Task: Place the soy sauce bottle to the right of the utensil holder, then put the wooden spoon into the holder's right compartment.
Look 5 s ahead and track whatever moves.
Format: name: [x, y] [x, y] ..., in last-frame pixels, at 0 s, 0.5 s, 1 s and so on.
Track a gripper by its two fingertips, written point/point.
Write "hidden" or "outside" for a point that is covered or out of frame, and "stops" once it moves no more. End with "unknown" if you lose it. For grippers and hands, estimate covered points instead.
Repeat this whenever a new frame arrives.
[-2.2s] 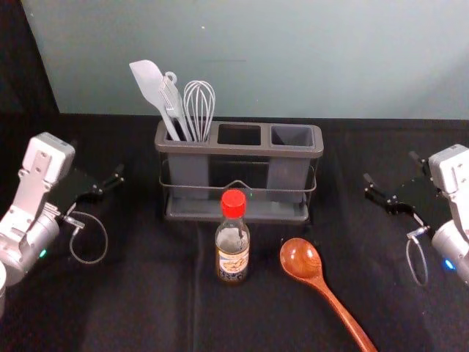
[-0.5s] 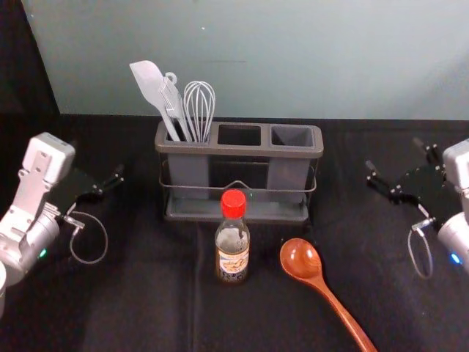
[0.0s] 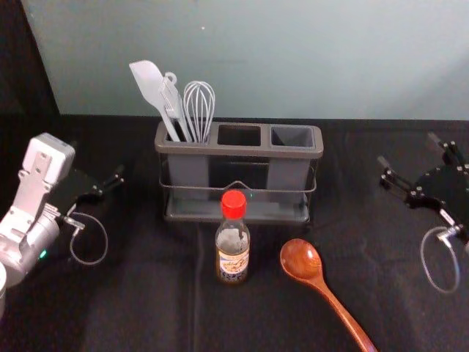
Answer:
robot's right gripper: [380, 163]/[427, 140] [370, 189]/[410, 160] [317, 228]/[346, 192] [272, 247]/[295, 208] [250, 253]/[270, 210] [233, 240]/[252, 197] [219, 234]/[238, 191] [211, 227]/[232, 184] [209, 225]/[230, 182] [210, 225]/[230, 182] [212, 217]/[226, 188]

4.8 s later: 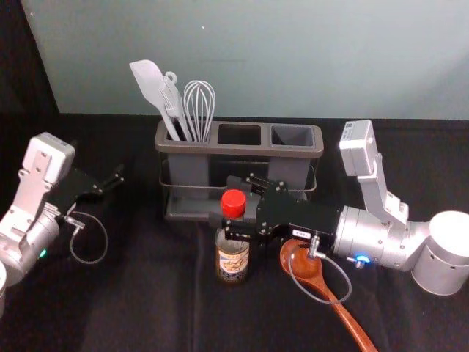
soy sauce bottle with red cap: [232, 239] [233, 238] [238, 218] [247, 190] [262, 156] [283, 143] [335, 155] [382, 170] [383, 165] [359, 159] [343, 162]
robot's right gripper: [210, 221]/[228, 185] [216, 211]/[224, 194] [221, 189]/[230, 172] [231, 156]/[240, 138] [245, 120]/[255, 101] [259, 99]/[270, 80] [324, 118]/[336, 101] [378, 137]/[392, 122] [380, 130]/[393, 118] [352, 128]/[364, 116] [334, 132]/[346, 121]

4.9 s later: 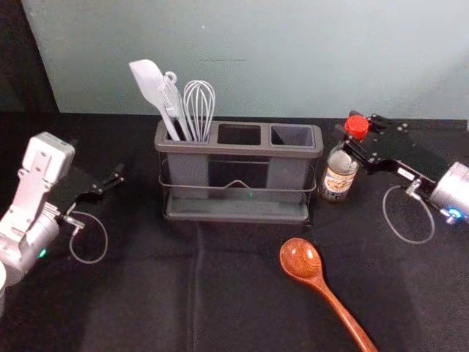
soy sauce bottle with red cap: [344, 161] [339, 166] [341, 171] [342, 173] [339, 174] stops
robot's right gripper: [336, 131]/[348, 120] [333, 136]/[345, 125] [336, 142]/[348, 131] [337, 143]/[349, 132] [332, 146]/[353, 128] [328, 151]/[359, 125] [335, 137]/[368, 109] [333, 121]/[368, 86] [291, 151]/[322, 107] [258, 199]/[288, 161] [259, 241]/[292, 217]

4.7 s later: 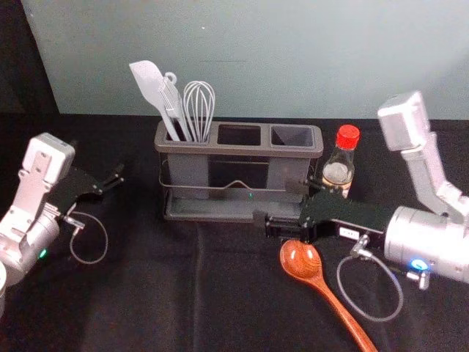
wooden spoon: [323, 290] [323, 290] [323, 290] [323, 290] [323, 290] [323, 290] [323, 290] [323, 290] [324, 289] [318, 265] [311, 235]
robot's right gripper: [256, 219]/[286, 186] [263, 254]/[297, 232] [277, 273]/[311, 250] [283, 274]/[318, 250] [282, 274]/[315, 248] [280, 270]/[313, 244] [276, 270]/[308, 242] [276, 269]/[308, 242] [277, 268]/[306, 243] [278, 267]/[305, 244] [267, 233]/[295, 205]

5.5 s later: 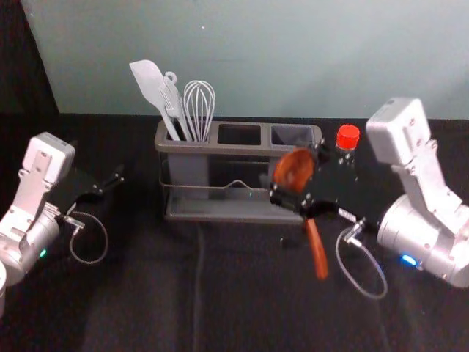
wooden spoon: [303, 205] [302, 151] [302, 97] [301, 54] [296, 55] [292, 55] [285, 86] [282, 109] [283, 122] [284, 135] [281, 135]
robot's right gripper: [264, 183]/[297, 149] [267, 118]/[305, 83] [271, 47]/[310, 18] [272, 16]/outside [270, 7]/outside [263, 20]/outside [253, 58]/[286, 36] [251, 90]/[282, 68] [259, 106]/[290, 85] [264, 112]/[295, 90] [263, 113]/[295, 91]

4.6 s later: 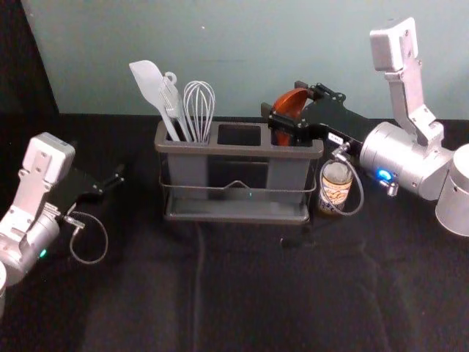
robot's right gripper: [264, 112]/[295, 90] [262, 114]/[297, 90] [261, 115]/[298, 89] [269, 99]/[309, 72] [287, 107]/[331, 79] [309, 169]/[354, 142] [317, 213]/[360, 189] [315, 232]/[358, 211] [320, 230]/[363, 211] stops

